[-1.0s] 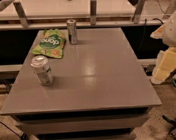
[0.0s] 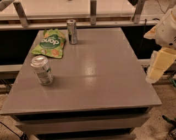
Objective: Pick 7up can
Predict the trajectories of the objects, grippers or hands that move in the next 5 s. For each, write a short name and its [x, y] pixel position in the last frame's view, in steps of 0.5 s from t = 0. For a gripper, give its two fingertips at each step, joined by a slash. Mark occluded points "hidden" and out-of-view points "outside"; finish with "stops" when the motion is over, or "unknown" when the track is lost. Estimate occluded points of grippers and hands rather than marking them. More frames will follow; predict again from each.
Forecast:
robot gripper: [144, 36]/[149, 81] [128, 31]/[134, 75] [95, 23]/[106, 65] [84, 22]/[95, 64] [72, 21]/[84, 63] [61, 30]/[72, 70] [53, 40]/[62, 78] [49, 44]/[55, 81] [45, 47]/[50, 83] [42, 51]/[45, 83] [40, 55]/[41, 83]

